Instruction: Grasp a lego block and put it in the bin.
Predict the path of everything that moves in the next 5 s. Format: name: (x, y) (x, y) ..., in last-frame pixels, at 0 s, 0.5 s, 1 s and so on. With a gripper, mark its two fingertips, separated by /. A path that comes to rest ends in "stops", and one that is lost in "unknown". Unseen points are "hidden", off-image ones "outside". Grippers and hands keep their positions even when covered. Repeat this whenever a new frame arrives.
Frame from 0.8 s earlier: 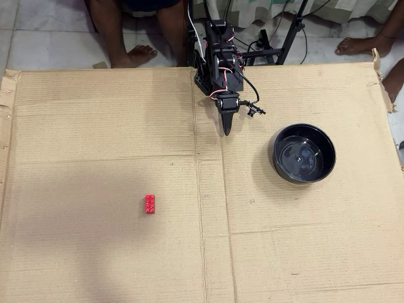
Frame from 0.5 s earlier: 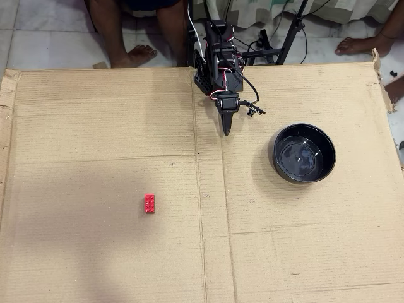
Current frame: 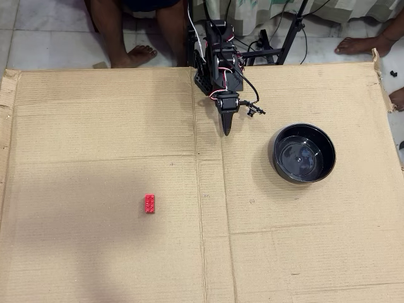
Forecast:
gripper: (226, 136)/(226, 136) (225, 132)/(225, 132) (215, 139)/(215, 139) (184, 156)/(184, 156) (165, 173)/(152, 172) (151, 188)/(130, 185) (147, 196)/(127, 194) (156, 200)/(137, 199) (155, 199)/(141, 198) (159, 199)/(130, 196) (165, 210)/(134, 201)

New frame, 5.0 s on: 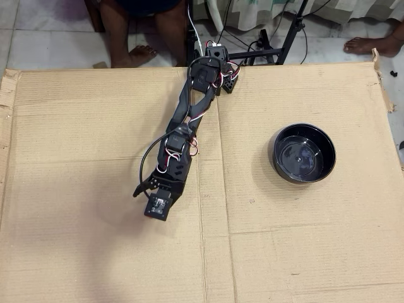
red lego block: (151, 208) hidden hidden hidden (235, 166) (285, 142) (305, 149) (296, 166) (293, 169) stops
gripper: (165, 210)/(134, 201) (165, 214)/(139, 206) (161, 214)/(153, 211) (184, 199)/(176, 197) (240, 165)/(231, 167) (287, 135)/(281, 140) (318, 139)/(314, 144) (315, 140)/(300, 157) (265, 149)/(241, 158) (230, 138)/(210, 141) (227, 139)/(221, 141)

